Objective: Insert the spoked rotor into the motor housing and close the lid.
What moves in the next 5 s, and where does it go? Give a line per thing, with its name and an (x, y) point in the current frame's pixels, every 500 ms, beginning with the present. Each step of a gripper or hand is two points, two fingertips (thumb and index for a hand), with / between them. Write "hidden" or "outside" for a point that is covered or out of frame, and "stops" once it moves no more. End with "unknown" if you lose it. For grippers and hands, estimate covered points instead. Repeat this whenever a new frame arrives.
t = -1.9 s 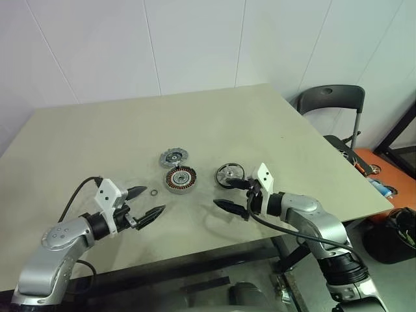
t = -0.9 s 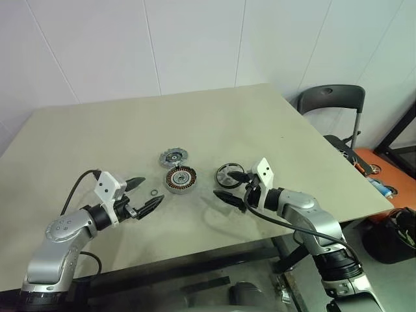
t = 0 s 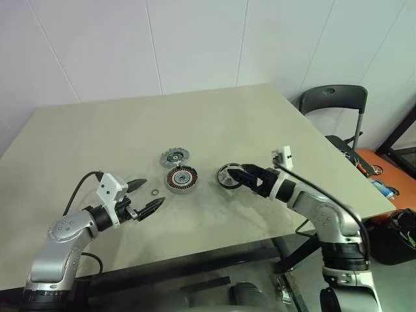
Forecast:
small metal washer: (155, 192) (154, 192) (154, 192) (156, 192) (157, 192) (159, 192) (159, 192) (158, 192) (159, 192) (162, 194) (163, 192)
left gripper: (147, 180)/(165, 198) (148, 176)/(166, 194) (144, 178)/(162, 196) (131, 186)/(150, 203) (145, 185)/(164, 201) (155, 184)/(173, 198) (155, 184)/(174, 196) (154, 185)/(173, 195) (156, 185)/(173, 197) (162, 189)/(172, 196) (163, 190)/(169, 193)
right gripper: (241, 165)/(227, 170) (242, 181)/(239, 178) (235, 179)/(230, 182) (217, 172)/(204, 194) (221, 174)/(207, 195) (224, 176)/(210, 197) stops

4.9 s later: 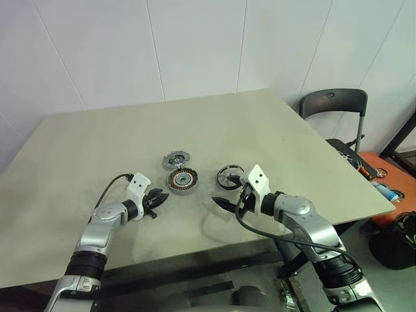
small metal washer: (163, 192) (164, 190) (169, 181) (177, 174) (184, 174) (189, 176) (189, 174) (191, 176) (188, 176) (185, 176) (183, 177)
left gripper: (162, 190)/(169, 194) (163, 189)/(168, 192) (167, 178)/(172, 182) (175, 171)/(180, 176) (182, 171)/(187, 176) (188, 173)/(193, 178) (188, 171)/(193, 175) (190, 172)/(195, 177) (182, 164)/(191, 172) (169, 152)/(182, 163) (157, 154)/(169, 166)
right gripper: (227, 177)/(212, 198) (226, 177)/(211, 197) (225, 175)/(210, 196) (223, 174)/(209, 195) (223, 174)/(208, 194) (222, 174)/(207, 194) (221, 174)/(205, 193) (221, 175)/(206, 195) (221, 175)/(206, 195) (221, 174)/(206, 194) (208, 168)/(198, 181)
human hand: outside outside outside outside outside (397, 164)/(402, 171) (401, 168)/(407, 174) (389, 164)/(395, 171) (379, 161)/(384, 168) (371, 159)/(376, 166) (365, 159)/(370, 164)

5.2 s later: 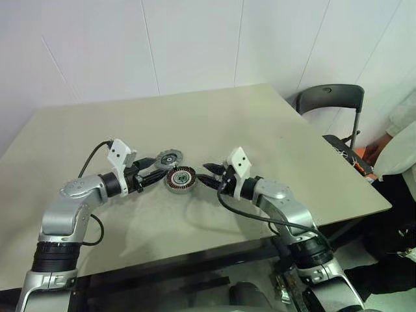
small metal washer: (182, 177) (181, 177) (179, 178) (177, 178) (173, 179) (172, 179) (173, 179) (171, 179) stops
spoked rotor: (229, 176) hidden hidden (222, 175) (219, 175) (219, 175) (220, 175) (218, 174) stops
gray motor lid: (169, 159) (168, 159) (166, 160) (164, 160) (160, 161) (160, 161) (161, 161) (158, 161) stops
left gripper: (157, 159)/(168, 171) (144, 175)/(155, 187) (145, 176)/(156, 187) (145, 176)/(157, 187) (150, 177)/(161, 189) (151, 177)/(162, 189) (151, 177)/(162, 189) (132, 166)/(144, 178) (131, 173)/(144, 185) (134, 175)/(147, 186) (138, 174)/(151, 185)
right gripper: (202, 165)/(196, 175) (198, 172)/(196, 177) (190, 173)/(187, 177) (181, 174)/(179, 178) (175, 177)/(172, 181) (168, 170)/(166, 173) (168, 168)/(166, 171) (172, 177)/(170, 180) (178, 176)/(176, 179) (172, 177)/(170, 180) (166, 174)/(165, 177)
human hand: (363, 158)/(369, 164) (396, 164)/(401, 170) (380, 160)/(385, 166) (365, 156)/(370, 161) (349, 150)/(354, 156) (350, 150)/(354, 156) (350, 150)/(355, 156) (346, 147)/(350, 153) stops

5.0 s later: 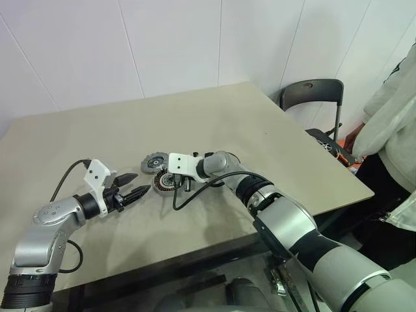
left gripper: (138, 174)/(151, 185) (138, 175)/(151, 186) (143, 176)/(155, 188) (144, 172)/(155, 184) (134, 152)/(148, 163) (88, 163)/(102, 174) (110, 166)/(123, 177) (121, 168)/(134, 180) (125, 171)/(137, 183) (126, 174)/(138, 185) (129, 172)/(141, 183)
right gripper: (166, 174)/(165, 177) (171, 175)/(169, 178) (170, 175)/(168, 179) (165, 172)/(163, 176) (150, 162)/(147, 166) (152, 151)/(147, 165) (162, 162)/(160, 177) (164, 169)/(163, 180) (166, 173)/(164, 181) stops

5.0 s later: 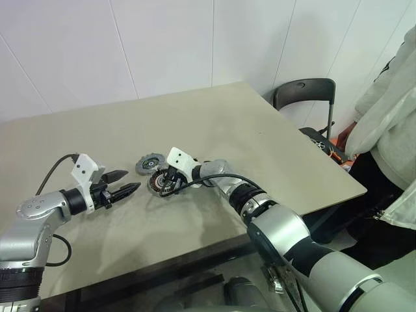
small metal washer: (164, 180) (164, 180) (164, 180) (163, 181) (166, 180) (176, 178) stops
spoked rotor: (211, 174) (211, 174) (211, 174) (210, 175) (213, 175) (223, 174) (223, 174) (209, 155) (168, 151) (135, 187) (136, 185)
gray motor lid: (150, 164) (151, 164) (151, 164) (150, 164) (152, 164) (163, 161) stops
left gripper: (129, 172)/(141, 183) (129, 171)/(141, 182) (130, 170)/(142, 182) (130, 171)/(142, 182) (127, 170)/(139, 184) (130, 161)/(140, 176) (149, 161)/(157, 177) (150, 166)/(158, 181) (146, 168)/(155, 183) (140, 169)/(149, 184) (138, 192)/(143, 201)
right gripper: (164, 172)/(162, 181) (166, 173)/(163, 181) (165, 173)/(162, 180) (166, 174)/(162, 181) (151, 160)/(144, 166) (239, 146)/(235, 152) (263, 169)/(259, 167) (237, 178)/(234, 176) (207, 148)/(205, 146) (194, 145)/(192, 143) (193, 165)/(191, 162)
human hand: (337, 144)/(341, 150) (337, 144)/(341, 150) (337, 144)/(341, 150) (335, 144)/(339, 150) (339, 146)/(343, 152) (360, 154)/(365, 160) (231, 155)/(235, 164) (207, 141)/(209, 146) (170, 139)/(176, 144) (133, 168)/(142, 175) outside

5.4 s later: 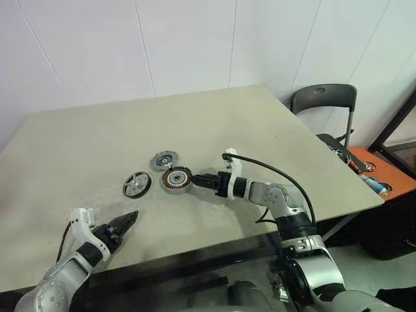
spoked rotor: (137, 185) (140, 183) (142, 182) (143, 179) (138, 178) (131, 175) (146, 163) (175, 166) (177, 169) (179, 173) (180, 175)
left gripper: (137, 211)/(138, 214) (147, 193)/(146, 198) (150, 184)/(149, 189) (145, 177)/(144, 182) (136, 176)/(136, 180) (129, 173)/(129, 177) (143, 162)/(143, 166) (171, 164)/(171, 168) (173, 167)/(173, 172) (175, 170)/(175, 175) (176, 172)/(176, 177)
right gripper: (192, 181)/(190, 178) (199, 179)/(197, 177) (203, 182)/(201, 180) (205, 184)/(203, 181) (207, 184)/(205, 181) (210, 183)/(207, 181) (212, 183)/(209, 181) stops

